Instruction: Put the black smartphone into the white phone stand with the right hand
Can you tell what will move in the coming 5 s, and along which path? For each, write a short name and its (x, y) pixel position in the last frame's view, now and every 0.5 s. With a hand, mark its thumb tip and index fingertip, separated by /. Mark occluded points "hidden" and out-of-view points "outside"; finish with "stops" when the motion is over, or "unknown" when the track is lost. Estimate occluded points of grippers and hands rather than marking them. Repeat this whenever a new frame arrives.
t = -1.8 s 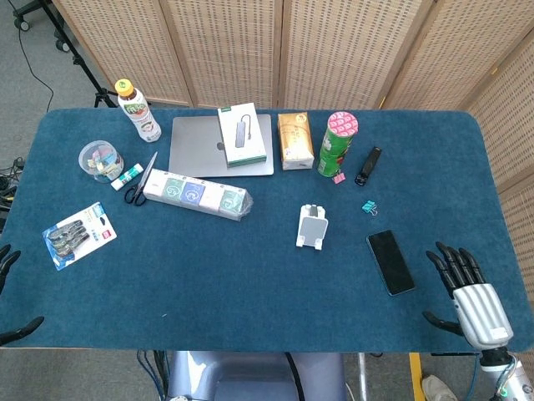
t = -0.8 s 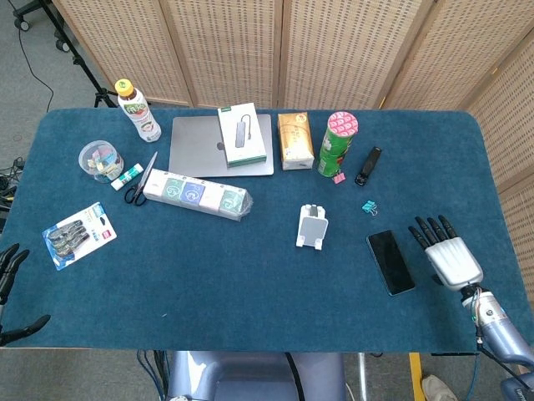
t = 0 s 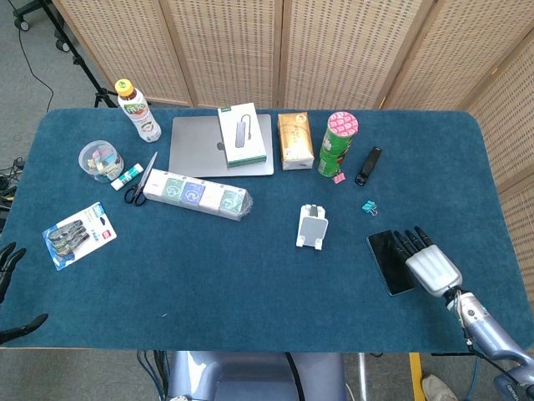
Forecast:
black smartphone: (390, 263) (388, 262) (374, 256) (368, 248) (368, 248) (368, 248) (368, 248) (368, 248) (376, 253) (374, 243) (354, 217)
left robot hand: (48, 315)/(25, 249) (48, 315)/(26, 249) (47, 314)/(25, 249) (47, 314)/(25, 248) (51, 314)/(32, 248) (55, 312)/(39, 247) stops
right robot hand: (414, 275)/(389, 241) (401, 274)/(375, 246) (380, 270)/(347, 246) (373, 264)/(336, 236) (376, 261)/(339, 241) (378, 257)/(335, 241) (378, 256)/(336, 242) (377, 256)/(336, 246) (383, 264)/(349, 249) (380, 259)/(349, 244) (360, 234)/(327, 224)

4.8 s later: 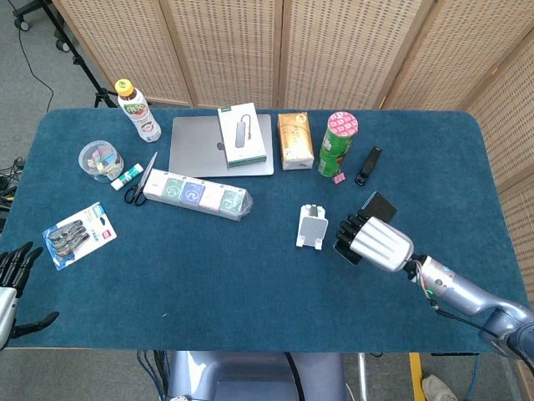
black smartphone: (365, 228) (337, 200) (315, 203) (318, 203) (318, 209) (314, 216) (314, 218) (316, 219) (320, 221) stops
right robot hand: (373, 244)/(338, 236) (340, 218)/(310, 206) (326, 219)/(296, 207) (329, 217)/(299, 207) (331, 221)/(299, 213) (328, 226)/(296, 219) (328, 228)/(296, 221) (331, 231)/(297, 223) (335, 233)/(299, 226) (337, 235)/(292, 227) (337, 243)/(285, 235)

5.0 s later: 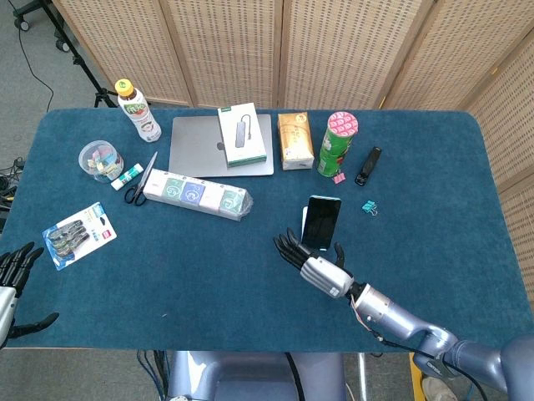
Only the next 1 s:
right robot hand: (337, 243)/(285, 235) (338, 244)/(313, 224) (412, 267)/(403, 211)

